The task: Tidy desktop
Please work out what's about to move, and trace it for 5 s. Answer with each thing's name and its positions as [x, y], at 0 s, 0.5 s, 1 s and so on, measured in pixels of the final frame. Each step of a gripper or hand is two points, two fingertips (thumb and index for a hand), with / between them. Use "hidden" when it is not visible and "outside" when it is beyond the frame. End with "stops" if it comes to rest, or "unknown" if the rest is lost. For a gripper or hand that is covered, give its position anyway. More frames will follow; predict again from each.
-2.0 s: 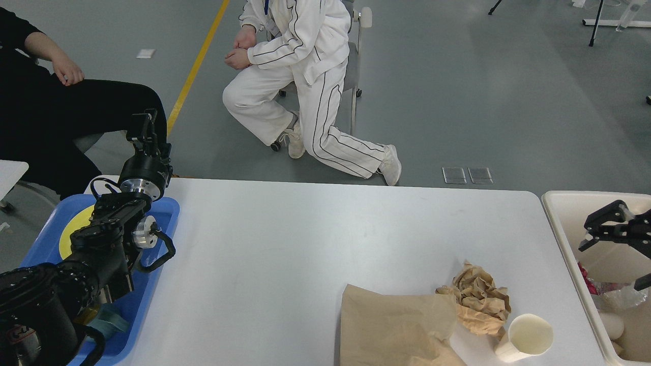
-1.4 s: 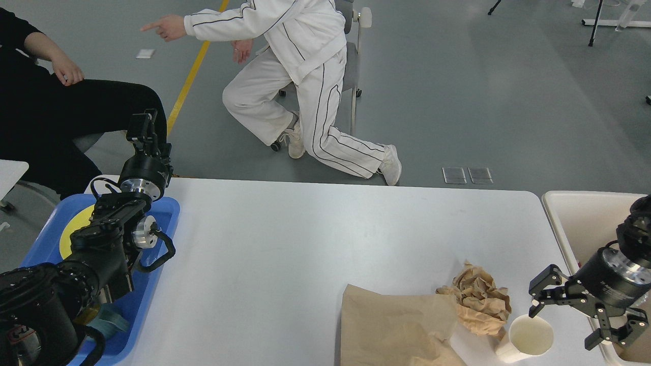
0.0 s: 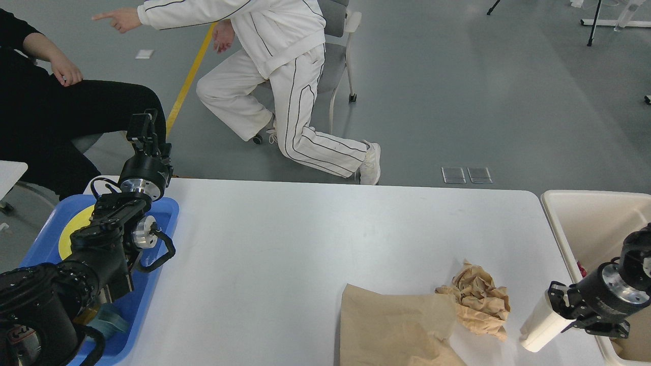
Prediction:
white paper cup: [545, 321] hidden hidden hidden [619, 341] [629, 343] stops
hand of person in white on the left: [215, 42]/[218, 52] [211, 40]/[214, 50] [207, 40]/[210, 48] [202, 40]/[207, 47] [199, 40]/[203, 47] [204, 39]/[208, 46] [204, 40]/[209, 47] [202, 45]/[206, 53] [194, 50]/[197, 58] [184, 58]/[186, 67] [182, 59]/[186, 69]
hand of person in white on the right: [109, 16]/[92, 18] outside outside outside [102, 13]/[87, 20] outside [108, 3]/[105, 7] [110, 3]/[109, 10] [105, 4]/[104, 11] [160, 62]/[154, 72] [187, 78]/[178, 90]
robot's right gripper: [560, 335]/[560, 335] [569, 212]/[569, 212] [619, 130]/[619, 130] outside [633, 208]/outside [464, 131]/[503, 147] [408, 140]/[457, 145] [467, 243]/[513, 252] [474, 287]/[518, 302] [479, 295]/[522, 310] [462, 285]/[501, 301]

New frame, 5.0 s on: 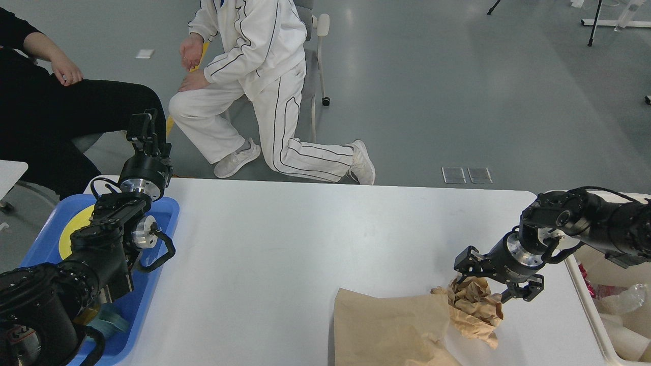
crumpled brown paper: [472, 309] [463, 307] [453, 270] [454, 200] [497, 130] [632, 226] [628, 324] [626, 334] stops
hand of person in white on the left: [182, 59]/[186, 69] [187, 58]/[193, 68] [201, 55]/[207, 65] [204, 53]/[209, 63] [193, 56]/[197, 68] [188, 60]/[191, 73] [190, 62]/[193, 75] [203, 64]/[207, 77] [204, 59]/[207, 72] stops
hand of person in white on the right: [187, 78]/[178, 90] [201, 69]/[191, 78] [208, 53]/[202, 62] [207, 46]/[201, 55] [195, 51]/[189, 60] [189, 58]/[182, 66] [191, 60]/[185, 69] [205, 61]/[199, 69] stops
robot's right gripper: [462, 285]/[501, 301] [473, 296]/[473, 296] [473, 265]/[473, 265] [463, 171]/[463, 171] [518, 104]/[518, 104] outside outside [593, 165]/[641, 188] [477, 196]/[530, 209] [422, 299]/[470, 311] [419, 320]/[464, 334]

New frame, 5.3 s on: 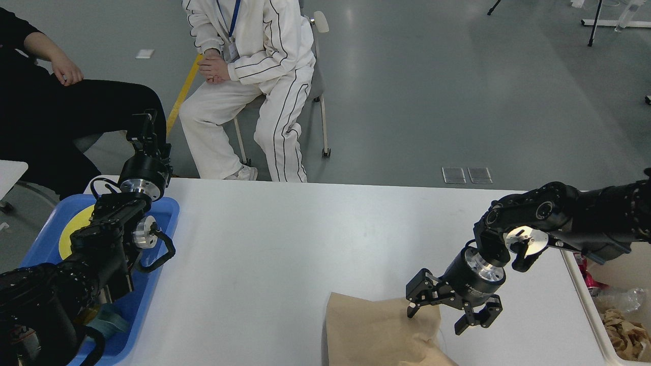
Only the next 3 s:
flat brown paper bag: [388, 338] [393, 339] [400, 305] [432, 221] [517, 204] [624, 237] [638, 286]
robot's right gripper: [412, 318]/[456, 333] [425, 320]/[434, 323] [420, 286]/[420, 286] [461, 194]/[461, 194] [564, 137]/[564, 137] outside outside

